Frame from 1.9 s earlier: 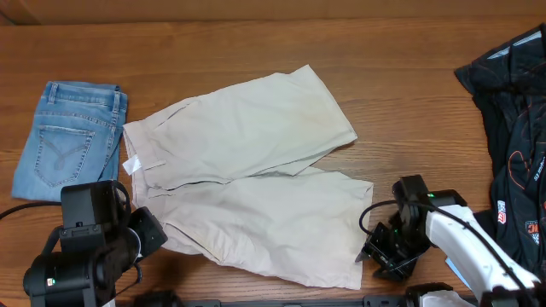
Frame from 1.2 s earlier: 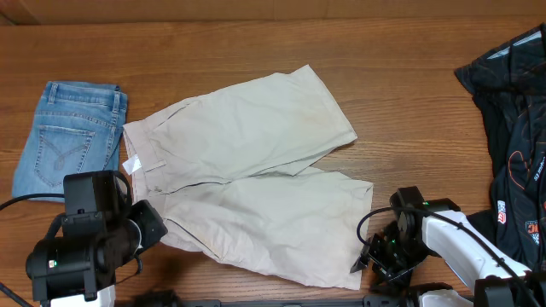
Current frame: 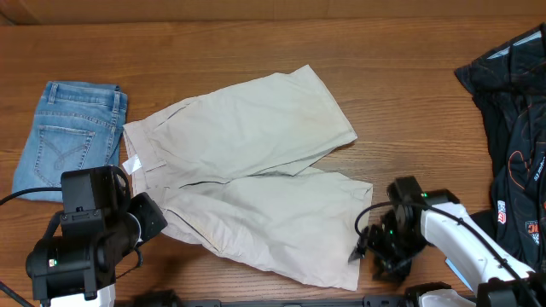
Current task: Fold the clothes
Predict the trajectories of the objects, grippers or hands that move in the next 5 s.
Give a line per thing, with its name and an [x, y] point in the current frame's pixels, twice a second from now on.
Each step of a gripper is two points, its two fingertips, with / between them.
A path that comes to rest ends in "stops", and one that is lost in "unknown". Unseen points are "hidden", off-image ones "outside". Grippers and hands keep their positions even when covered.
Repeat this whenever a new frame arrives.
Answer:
beige shorts: [254, 175] [254, 175] [254, 175] [254, 175] [254, 175] [256, 165] [257, 154] [257, 142] [255, 134] [252, 134] [249, 135]
robot's left gripper: [153, 216]/[155, 214] [152, 216]/[155, 214] [152, 216]/[155, 214] [152, 216]/[155, 214] [152, 216]/[155, 214] [149, 216]/[151, 214] [139, 179]/[141, 177] [137, 130]/[139, 129] [137, 126]/[137, 125] [137, 138]/[137, 138] [134, 138]/[136, 136]
robot's right gripper: [351, 264]/[374, 279] [341, 256]/[369, 269] [338, 266]/[365, 278] [342, 278]/[354, 284] [348, 279]/[348, 280] [352, 215]/[353, 216] [372, 159]/[372, 159] [364, 102]/[364, 102] [352, 79]/[353, 79] [330, 74]/[330, 74] [318, 75]/[318, 75]

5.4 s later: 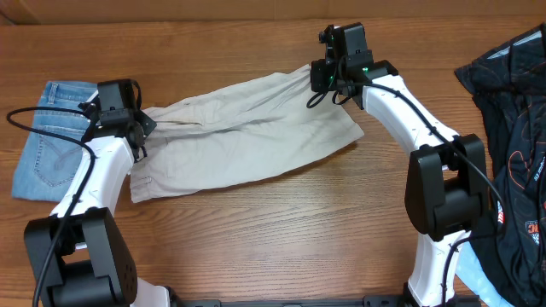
beige shorts: [247, 134] [247, 134] [247, 134] [247, 134] [247, 134] [247, 134] [247, 134] [254, 148] [275, 154] stops
robot's left gripper: [128, 133]/[131, 129] [122, 146]/[137, 128] [106, 120]/[124, 100] [151, 157]/[170, 143] [160, 159]/[181, 146] [161, 165]/[182, 151] [161, 166]/[182, 152] [164, 185]/[182, 174] [165, 186]/[178, 179] [160, 141]/[180, 130] [157, 136]/[184, 123]
robot's right gripper: [318, 73]/[319, 73] [316, 69]/[320, 69] [316, 73]/[333, 72] [364, 118]/[386, 127] [346, 122]/[352, 124] [344, 116]/[358, 120] [343, 127]/[351, 128] [366, 161]/[367, 161] [386, 161]/[396, 163] [374, 123]/[389, 125] [368, 124]/[369, 124]

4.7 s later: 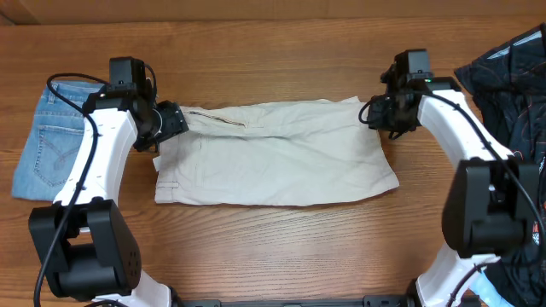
beige shorts: [275, 154] [275, 154] [275, 154] [275, 154] [276, 150] [275, 149] [274, 149] [274, 149] [274, 149] [274, 149] [260, 152]
robot's left gripper: [157, 138]/[183, 125] [157, 136]/[184, 123] [156, 136]/[184, 123] [156, 136]/[184, 123] [157, 136]/[184, 123] [156, 136]/[184, 123] [154, 131]/[182, 117] [151, 121]/[182, 109] [162, 116]/[191, 111] [184, 117]/[195, 116] [168, 130]/[169, 130]
robot's right gripper: [368, 121]/[382, 123] [368, 122]/[369, 122] [366, 110]/[376, 110] [363, 123]/[371, 123] [370, 116]/[370, 116] [374, 76]/[374, 76] [366, 94]/[370, 94] [372, 99]/[387, 100] [378, 100]/[394, 103] stops

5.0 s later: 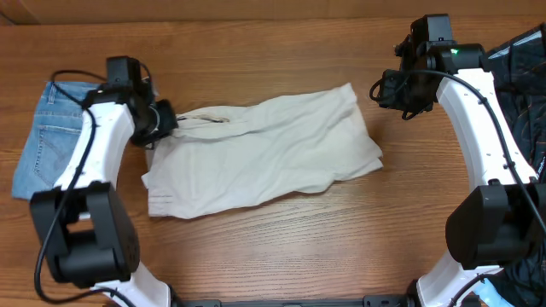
beige shorts: [260, 152] [244, 159] [241, 160] [241, 160] [241, 160] [244, 159] [269, 157] [294, 154] [301, 155] [307, 158] [311, 159]
robot's left gripper: [168, 130]/[169, 130] [153, 154]/[153, 154] [139, 159]/[148, 153] [130, 165]/[155, 149] [140, 147]/[165, 130] [169, 156]/[192, 143] [175, 146]/[200, 132] [182, 143]/[204, 128] [187, 138]/[207, 124] stops
robot's right gripper: [378, 100]/[394, 103] [376, 103]/[391, 105] [356, 134]/[370, 136] [345, 146]/[361, 147] [353, 148]/[353, 148] [361, 148]/[361, 149] [397, 152]/[397, 152] [408, 159]/[408, 159] [416, 171]/[416, 171] [425, 176]/[426, 176] [432, 181]/[432, 181]

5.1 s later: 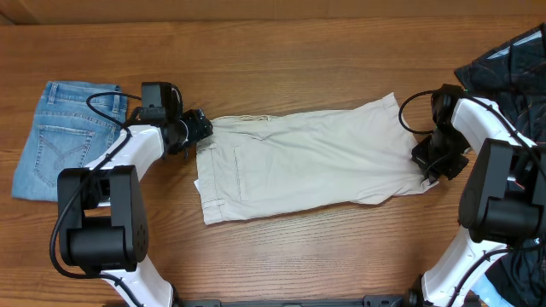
beige shorts: [311, 159] [312, 159] [313, 159] [314, 158] [317, 158] [296, 155] [251, 137] [235, 131] [235, 129] [238, 132] [243, 133]
robot's left gripper: [188, 137]/[209, 125] [185, 136]/[210, 122] [183, 157]/[212, 139] [201, 174]/[228, 160] [230, 172]/[235, 170] [198, 156]/[198, 155] [153, 139]/[155, 138] [143, 129]/[144, 128] [150, 124]/[151, 123] [165, 99]/[166, 98] [177, 97]/[178, 96]
robot's right gripper: [432, 180]/[432, 181] [432, 180]/[432, 181] [431, 178]/[432, 179] [431, 178]/[432, 178] [431, 178]/[432, 178] [417, 174]/[420, 176] [406, 131]/[411, 134] [284, 124]/[287, 124] [252, 160]/[254, 159] [237, 176]/[238, 175] [236, 176]/[238, 175]

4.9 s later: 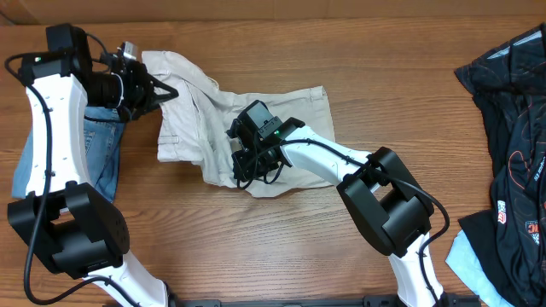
beige shorts: [243, 133] [243, 135] [230, 126] [218, 118] [208, 110] [212, 106] [218, 108] [224, 116] [226, 123] stops
robot's left gripper: [175, 95]/[175, 94] [176, 102]/[177, 101] [136, 91]/[137, 90] [148, 87]/[149, 87] [150, 83]/[151, 82] [170, 73]/[172, 72] [204, 78]/[206, 76] [228, 93]/[241, 89] [186, 79]/[200, 73] [164, 85]/[181, 81] [174, 118]/[189, 114]
robot's right gripper: [236, 176]/[238, 175] [242, 177]/[244, 177] [294, 120]/[299, 119] [304, 124]/[309, 123] [297, 131]/[301, 131] [280, 148]/[284, 147] [261, 165]/[265, 164] [261, 165]/[265, 164] [285, 161]/[292, 160] [264, 123]/[270, 121] [248, 154]/[253, 152]

